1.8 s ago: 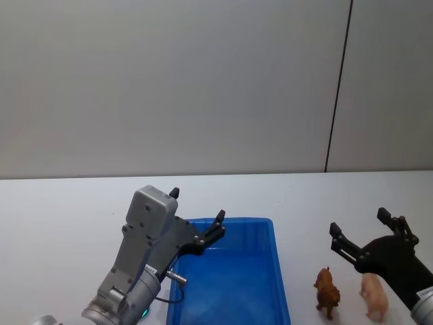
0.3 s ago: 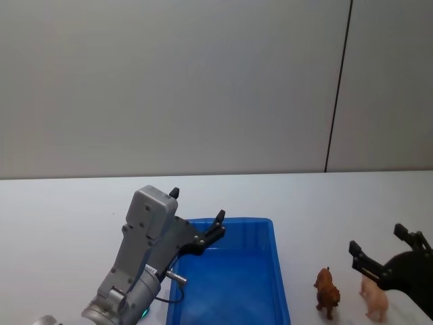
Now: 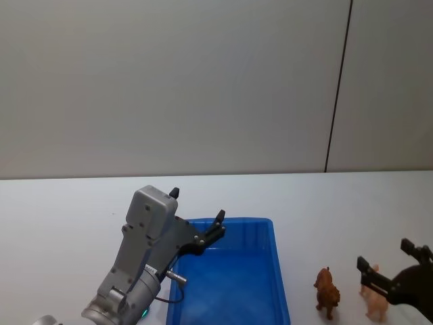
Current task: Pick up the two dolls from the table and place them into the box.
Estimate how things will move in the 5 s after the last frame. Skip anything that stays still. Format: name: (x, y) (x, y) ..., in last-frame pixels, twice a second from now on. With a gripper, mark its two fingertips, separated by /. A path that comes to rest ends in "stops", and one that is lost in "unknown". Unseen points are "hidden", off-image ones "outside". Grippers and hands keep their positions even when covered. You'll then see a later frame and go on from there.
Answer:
pink toy pig: (373, 292) (373, 292) (373, 292) (373, 292) (364, 275) (353, 254) (342, 232) (302, 246) (255, 268) (242, 277) (238, 283)
robot's right gripper: (361, 263)/(402, 245) (363, 290)/(403, 272) (362, 302)/(401, 286) (360, 306)/(393, 294) (362, 303)/(377, 298) (362, 283)/(376, 278) (339, 250)/(353, 243) (296, 233)/(309, 224) (257, 243)/(274, 230) (256, 251)/(286, 227) (290, 259)/(324, 237)

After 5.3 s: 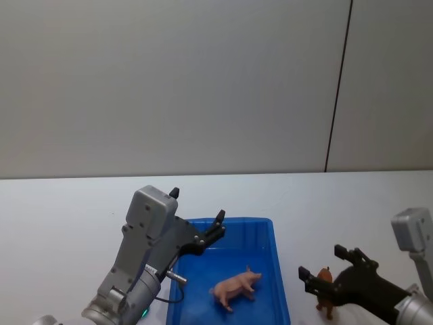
brown toy lion: (327, 292) (327, 292) (327, 292) (322, 274) (317, 256) (289, 261) (226, 301) (207, 310) stops
robot's left gripper: (176, 189)/(219, 210) (176, 189)/(219, 210) (176, 189)/(219, 210) (176, 189)/(219, 210) (176, 189)/(219, 210) (176, 189)/(219, 210) (176, 189)/(219, 210) (176, 189)/(219, 210) (175, 189)/(219, 210) (152, 198)/(195, 221) (115, 226)/(158, 249)
robot's right gripper: (302, 273)/(335, 251) (309, 294)/(343, 274) (315, 304)/(345, 288) (321, 294)/(336, 286) (320, 274)/(335, 266) (296, 248)/(310, 237) (262, 249)/(285, 230) (266, 248)/(298, 224) (291, 252)/(323, 228) (299, 253)/(330, 229) (301, 253)/(333, 230)

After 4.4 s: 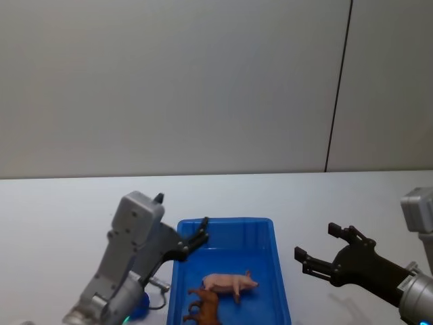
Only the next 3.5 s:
small blue toy: (136, 301) (136, 301) (136, 301) (136, 301) (136, 301) (137, 301) (145, 269) (153, 238)
robot's left gripper: (159, 195)/(203, 217) (119, 222)/(162, 244) (112, 247)/(152, 270) (116, 266)/(154, 288) (119, 277)/(156, 299) (128, 288)/(151, 302) (126, 271)/(144, 282) (149, 226)/(165, 236)

